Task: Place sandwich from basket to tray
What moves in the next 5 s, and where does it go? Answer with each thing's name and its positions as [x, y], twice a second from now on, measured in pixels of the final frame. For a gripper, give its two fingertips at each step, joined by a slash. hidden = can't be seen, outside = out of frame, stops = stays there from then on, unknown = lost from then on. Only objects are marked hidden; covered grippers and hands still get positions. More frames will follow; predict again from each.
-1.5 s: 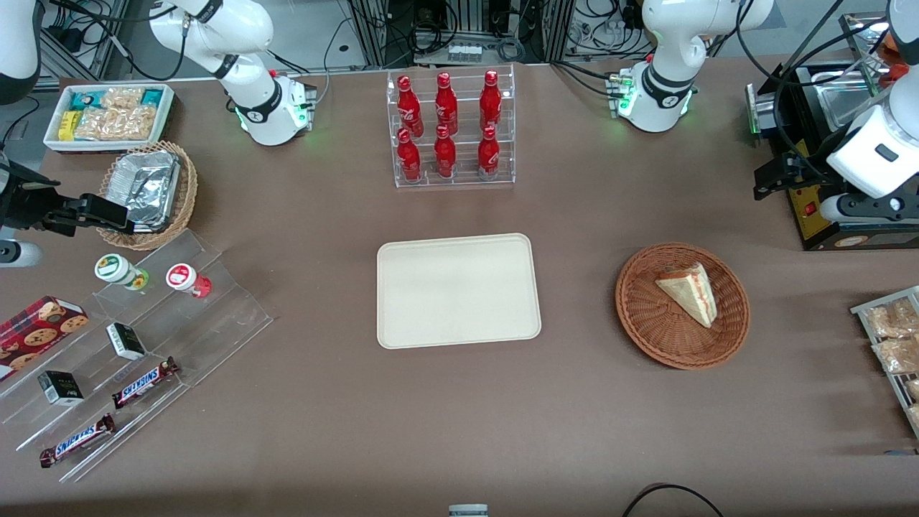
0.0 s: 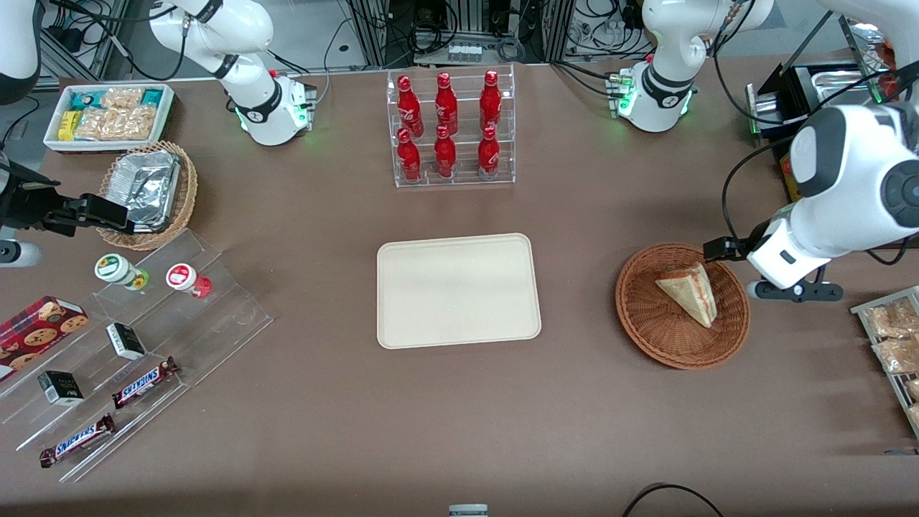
triangular sandwich: [691, 293] [691, 293] [691, 293] [691, 293] [691, 293] [691, 293] [691, 293] [696, 294] [687, 302] [601, 301] [518, 297]
gripper: [709, 259]/[756, 260] [695, 270]/[738, 270] [690, 279]/[728, 267] [692, 287]/[722, 265] [687, 288]/[714, 265] [682, 289]/[709, 266] [681, 288]/[697, 273] [690, 286]/[698, 278] [685, 288]/[691, 285] [596, 285]/[603, 283] [515, 277]/[522, 276]

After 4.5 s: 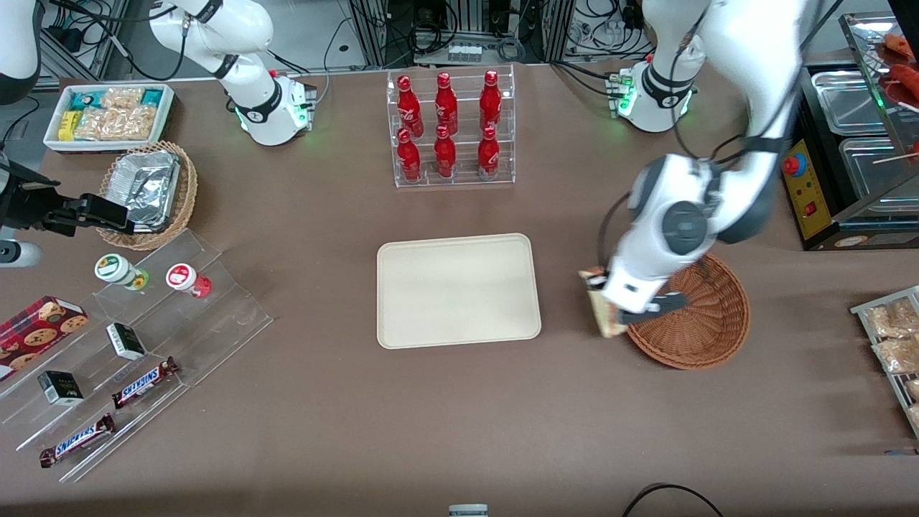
triangular sandwich: [607, 302] [524, 298] [477, 288] stops
gripper: [604, 286]/[611, 284] [521, 278]/[527, 277] [471, 269]/[477, 268] [467, 270]/[474, 269] [468, 272]/[474, 271] [462, 274]/[478, 270] [447, 277]/[485, 268] [455, 270]/[497, 265] [525, 284]/[573, 287] [627, 294]/[678, 303] [697, 272]/[750, 278]

